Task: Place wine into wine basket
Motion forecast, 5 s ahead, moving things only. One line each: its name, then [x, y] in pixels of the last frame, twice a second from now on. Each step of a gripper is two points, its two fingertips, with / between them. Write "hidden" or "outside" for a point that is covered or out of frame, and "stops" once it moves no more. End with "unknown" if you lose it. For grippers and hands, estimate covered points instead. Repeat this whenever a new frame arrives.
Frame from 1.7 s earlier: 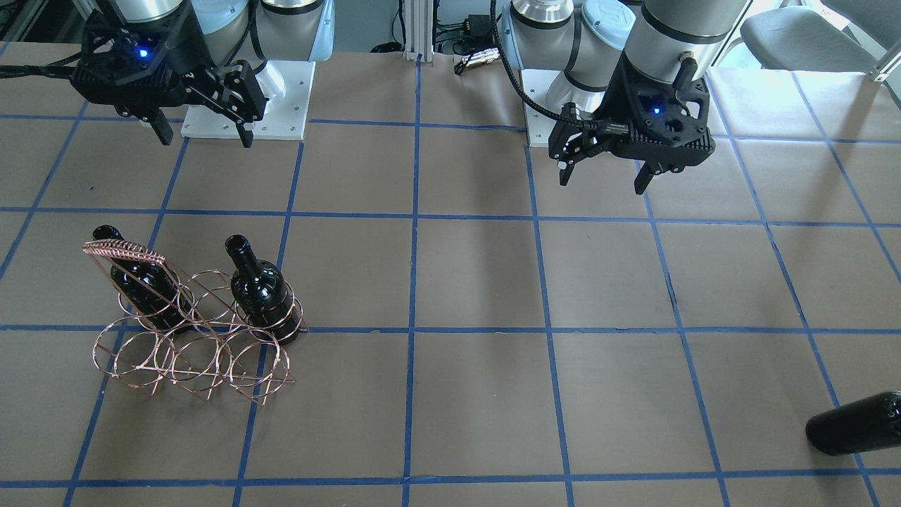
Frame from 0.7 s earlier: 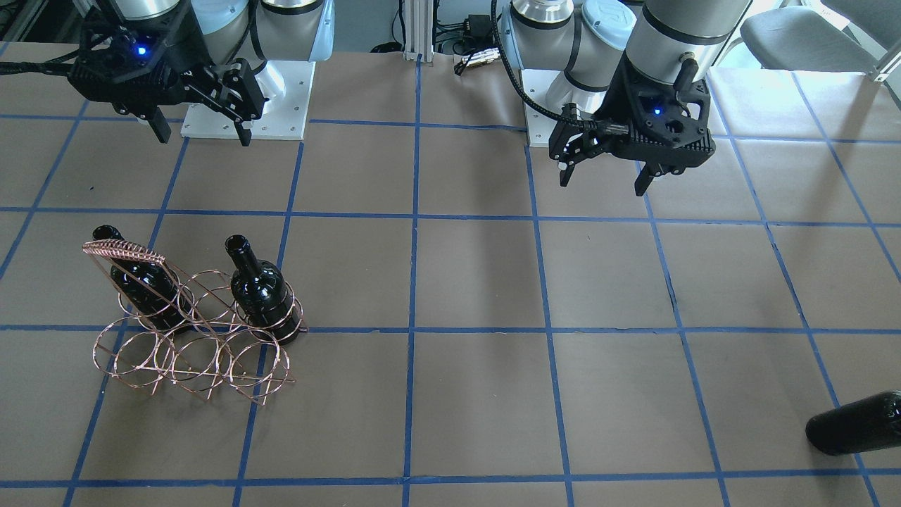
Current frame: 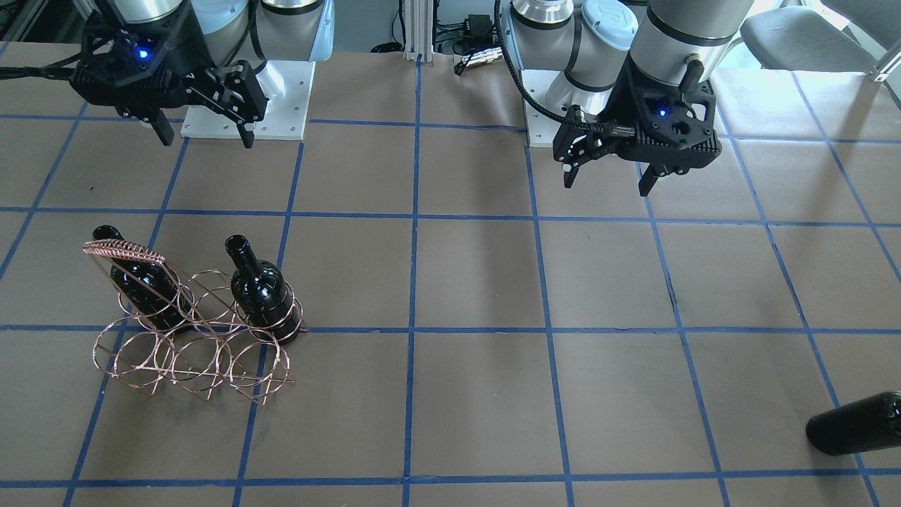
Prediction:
robot's left gripper: [638, 191]/[570, 184] [660, 197]/[592, 192] [732, 214]/[664, 210] [840, 252]/[770, 247] outside/[870, 300] outside outside outside outside outside outside

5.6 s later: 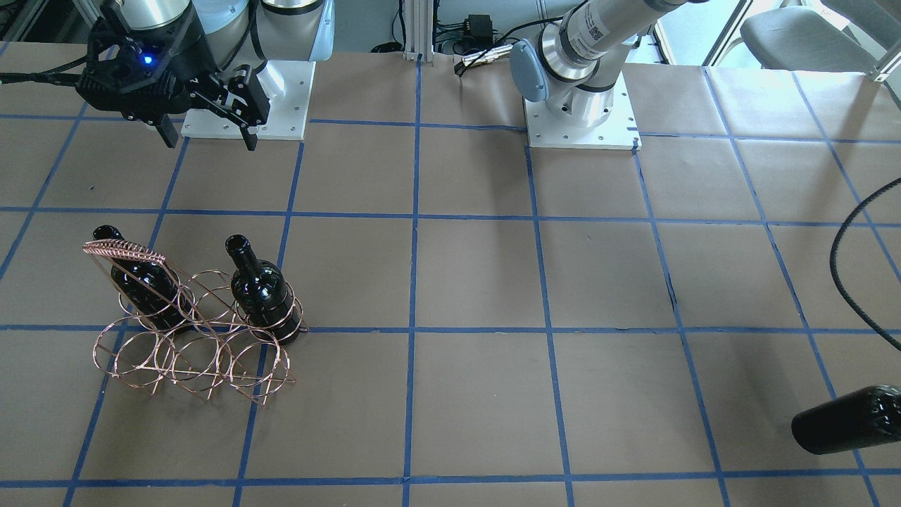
dark wine bottle: [857, 418] [727, 388] [641, 347] [561, 304] [535, 285] [538, 277] stops
robot's left gripper: outside [813, 380]/[790, 383] [659, 330]/[637, 332] [559, 284]/[537, 285] [562, 257]/[541, 257] [560, 258]/[539, 258] [559, 259]/[536, 259] [590, 233]/[527, 234] [661, 211]/[593, 215] [772, 236]/[712, 249] [825, 230]/[771, 250]
robot's right gripper: [250, 148]/[177, 144] [250, 148]/[177, 144] [249, 148]/[176, 144] [249, 148]/[176, 144] [249, 148]/[175, 144] [246, 148]/[172, 143] [247, 148]/[173, 144] [255, 150]/[183, 142] [307, 157]/[238, 149] [396, 163]/[330, 156] [496, 162]/[431, 151]

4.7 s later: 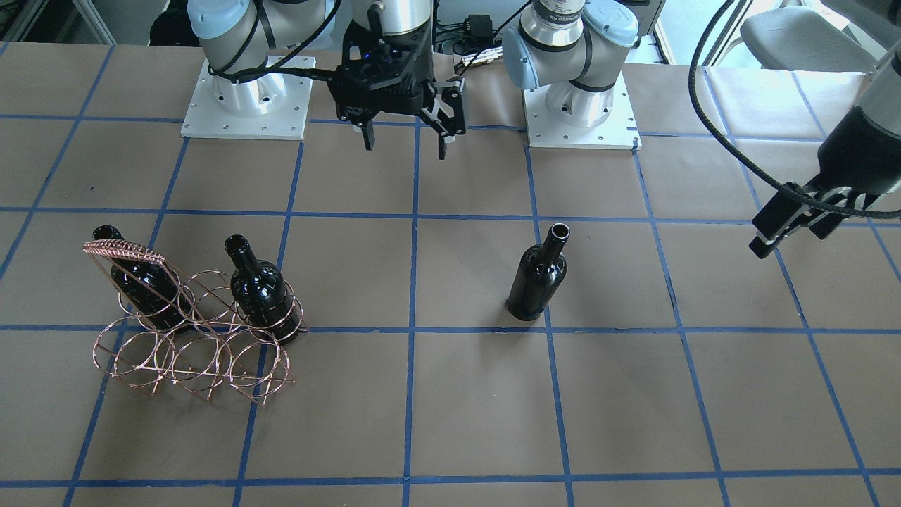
dark wine bottle: [538, 277] [538, 277] [538, 277] [538, 277] [538, 277] [538, 277] [538, 277] [540, 275] [542, 272] [534, 267] [441, 231]
robot's left gripper: [807, 236]/[751, 253] [837, 223]/[783, 246] [850, 215]/[797, 241] [846, 217]/[793, 243] [840, 218]/[788, 244] stops
robot's right gripper: [438, 159]/[372, 150] [547, 174]/[485, 163] [581, 204]/[521, 197] [582, 237]/[524, 233] [577, 243]/[523, 241] [569, 247]/[525, 246] [566, 251]/[530, 250] [564, 252]/[532, 251] [561, 251]/[538, 251] [560, 240]/[537, 240] [489, 201]/[465, 198]

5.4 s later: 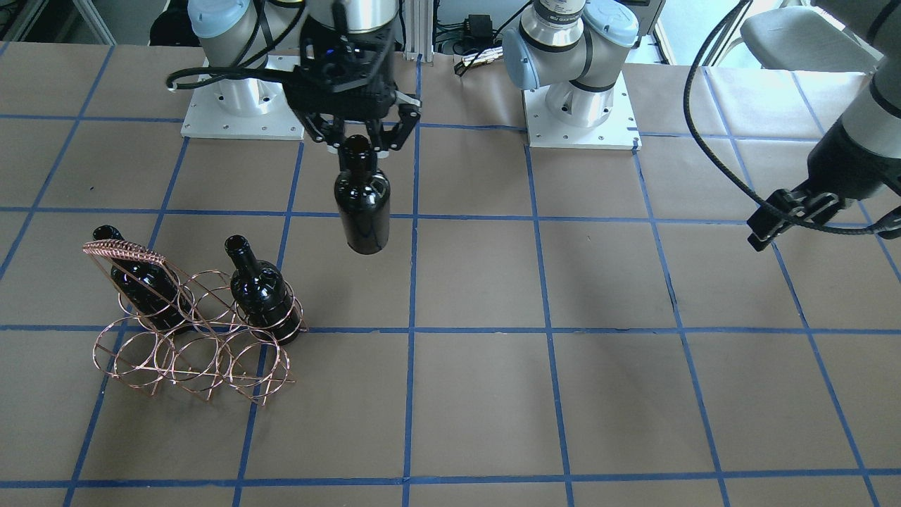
dark wine bottle: [362, 201] [270, 175] [205, 164] [194, 182] [183, 201] [174, 217] [174, 229] [174, 241] [177, 253] [180, 260] [183, 266]
robot's left gripper: [818, 222]/[763, 246] [747, 225]/[682, 239] [680, 218]/[611, 223] [652, 197]/[585, 198] [645, 189]/[580, 188] [642, 195]/[577, 193] stops
robot's right gripper: [375, 172]/[349, 169] [270, 136]/[241, 134] [173, 122]/[142, 122] [150, 154]/[119, 154] [158, 169]/[127, 171] [162, 182]/[131, 186] [158, 191]/[127, 196] [155, 205]/[125, 211] [160, 215]/[130, 220] [163, 222]/[134, 228] [166, 231]/[137, 236]

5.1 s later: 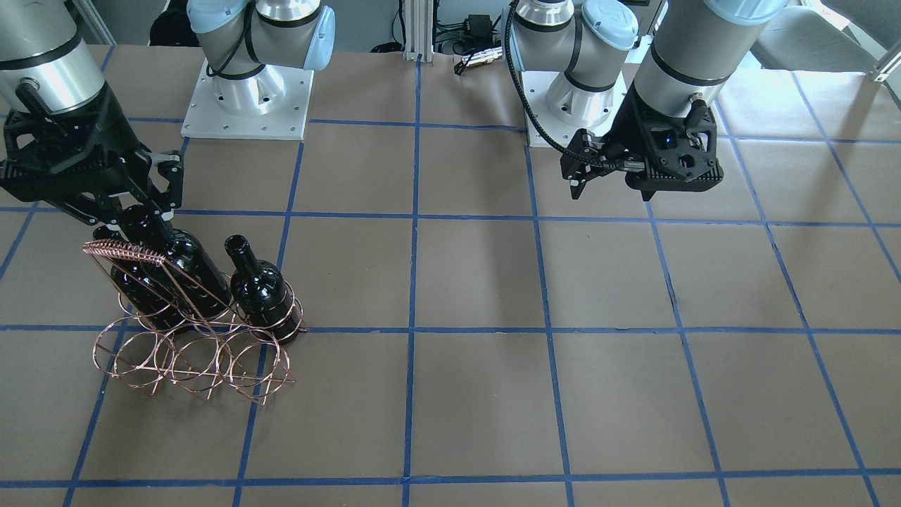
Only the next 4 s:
dark wine bottle: [184, 268] [189, 273] [193, 278] [197, 283] [201, 286] stops
robot's right gripper: [166, 233]/[138, 239] [172, 239]/[144, 244] [179, 247]/[152, 253] [184, 256]/[158, 262] [188, 259]/[162, 265] [191, 261]/[166, 266] [198, 256]/[146, 267] [201, 200]/[122, 209] [253, 149]/[174, 151]

